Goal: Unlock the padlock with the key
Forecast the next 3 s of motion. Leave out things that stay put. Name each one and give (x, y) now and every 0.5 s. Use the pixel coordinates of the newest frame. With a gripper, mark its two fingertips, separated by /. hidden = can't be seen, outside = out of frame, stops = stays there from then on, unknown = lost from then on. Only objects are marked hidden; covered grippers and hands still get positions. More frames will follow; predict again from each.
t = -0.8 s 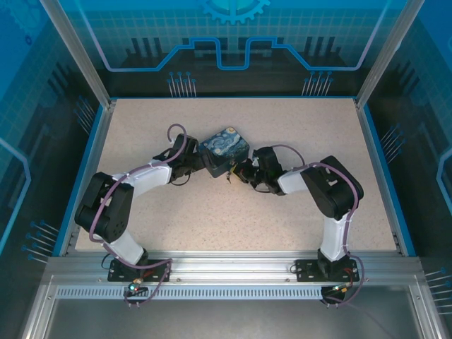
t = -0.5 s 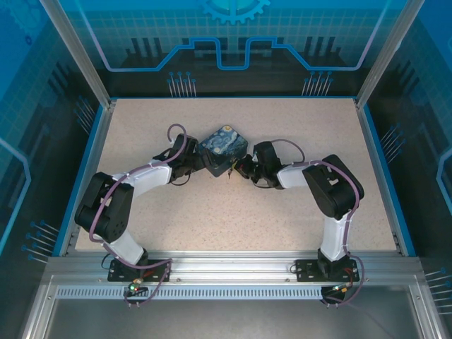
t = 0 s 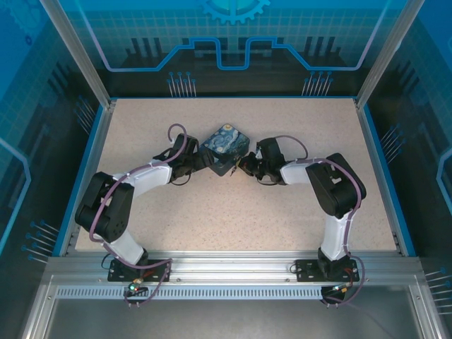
small teal padlock: (237, 165) (242, 166) (261, 168) (280, 174) (285, 177) stops
small metal keys: (232, 172) (236, 172) (253, 173) (270, 177) (274, 179) stops
robot's left gripper: (187, 167)/(207, 159) (188, 166)/(208, 158) (187, 167)/(208, 159) (181, 160)/(203, 151) (146, 152)/(171, 142) (130, 162)/(157, 158) (141, 165)/(165, 162)
robot's right gripper: (239, 165)/(239, 165) (244, 167)/(244, 167) (262, 166)/(263, 167) (282, 171)/(291, 181) (306, 147)/(324, 162) (309, 156)/(334, 162) (299, 162)/(324, 162)

